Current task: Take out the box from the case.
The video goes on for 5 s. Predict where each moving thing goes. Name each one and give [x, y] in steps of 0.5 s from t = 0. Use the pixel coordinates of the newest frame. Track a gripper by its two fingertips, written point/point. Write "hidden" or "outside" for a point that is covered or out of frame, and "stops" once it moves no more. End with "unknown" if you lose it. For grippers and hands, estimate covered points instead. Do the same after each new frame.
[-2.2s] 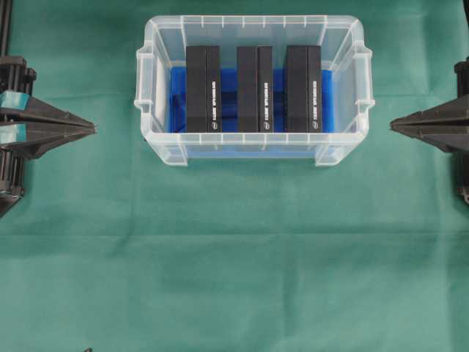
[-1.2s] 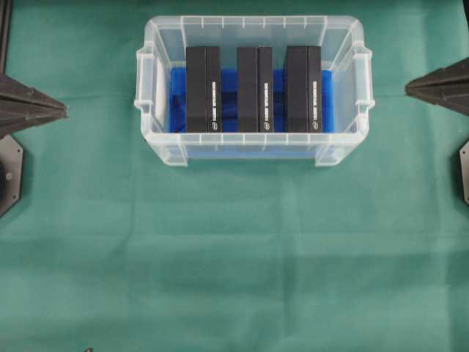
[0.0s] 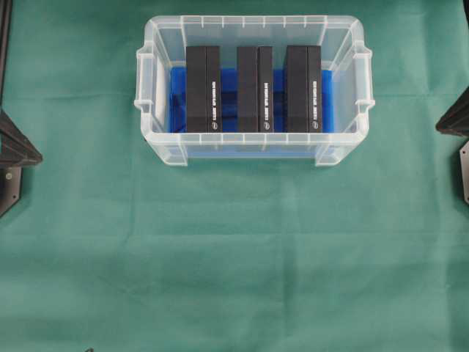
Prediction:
robot's left gripper: [36, 156]/[36, 157] [12, 149]/[13, 149] [7, 147]/[8, 148] [7, 95]/[8, 95] [6, 72]/[7, 72] outside/[27, 76] outside/[35, 77] outside/[34, 78] outside/[26, 81] stops
robot's right gripper: [443, 129]/[444, 127] [468, 123]/outside outside [465, 82]/[467, 82] [459, 65]/[461, 65] [430, 70]/outside [428, 69]/outside [429, 68]/outside [409, 71]/outside [337, 70]/[398, 66] [272, 69]/[332, 65]

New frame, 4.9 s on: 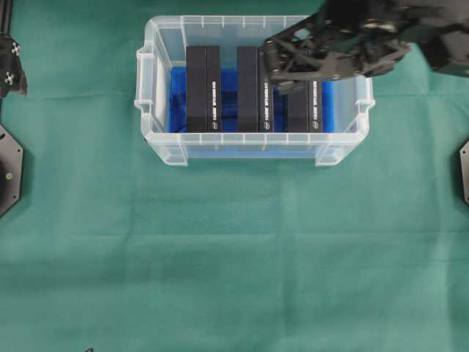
robot's right gripper: [282, 69]/[343, 65] [233, 69]/[293, 66] [230, 71]/[289, 68] [223, 72]/[282, 69] [223, 73]/[282, 70] [222, 73]/[280, 69] [229, 73]/[284, 69] [228, 78]/[281, 76] [230, 85]/[280, 85] [231, 89]/[279, 90] [231, 88]/[279, 89]

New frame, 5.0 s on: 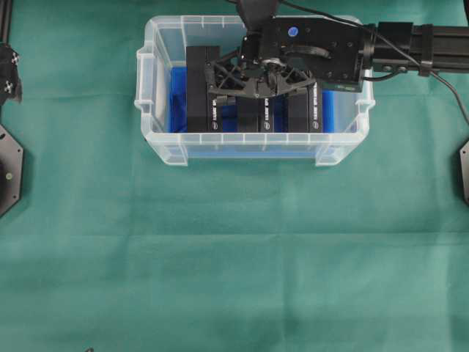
black rectangular box: [255, 97] [257, 96] [258, 94] [258, 91] [257, 81] [257, 64] [264, 52] [267, 46] [267, 46] [268, 47] [269, 55]
robot's right gripper: [231, 88]/[279, 89] [237, 90]/[272, 92] [235, 90]/[270, 91] [238, 86]/[274, 87] [234, 68]/[273, 71] [233, 43]/[276, 47] [237, 23]/[284, 28] [242, 18]/[290, 24] stops

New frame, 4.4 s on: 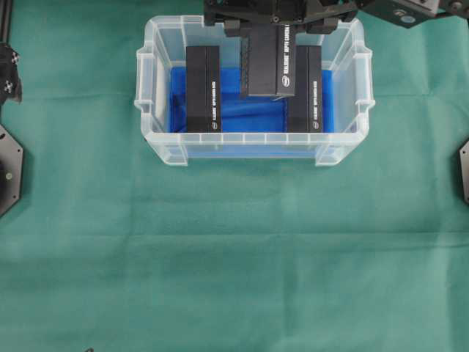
black rectangular box: [267, 45] [269, 53] [270, 61] [272, 69] [273, 146] [278, 208] [279, 218] [264, 230] [265, 242] [261, 245] [262, 246]
robot's right gripper: [242, 19]/[290, 24] [243, 18]/[291, 23] [243, 18]/[291, 23] [244, 45]/[293, 48] [243, 124]/[293, 125] [250, 194]/[301, 197] [249, 200]/[301, 202] [237, 216]/[282, 218] [246, 235]/[285, 236] [243, 236]/[280, 237] [238, 240]/[281, 240]

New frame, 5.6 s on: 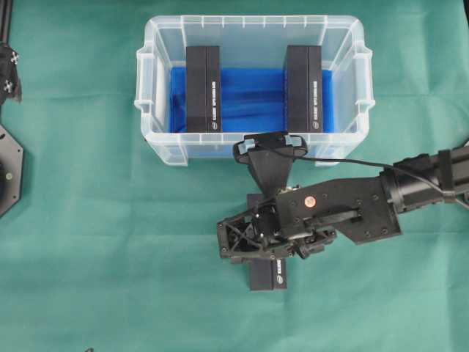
robot's right gripper: [243, 240]/[292, 240] [243, 236]/[293, 236] [243, 219]/[300, 217] [243, 213]/[302, 212] [258, 216]/[317, 213] [313, 212]/[373, 210] [384, 207]/[445, 208] [397, 203]/[457, 204] [404, 130]/[462, 133] [413, 62]/[468, 65] [414, 59]/outside

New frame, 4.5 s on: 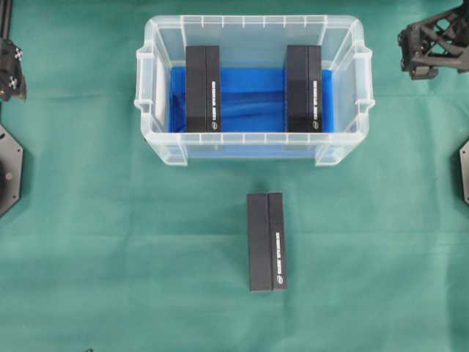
robot's left gripper: outside/[24, 87] outside/[24, 87] outside/[56, 82] [84, 70]/[144, 76] [150, 62]/[210, 68] [163, 62]/[223, 68] [166, 63]/[226, 69] [166, 63]/[226, 69] [166, 64]/[225, 69] [170, 76]/[227, 79] [173, 88]/[226, 90]

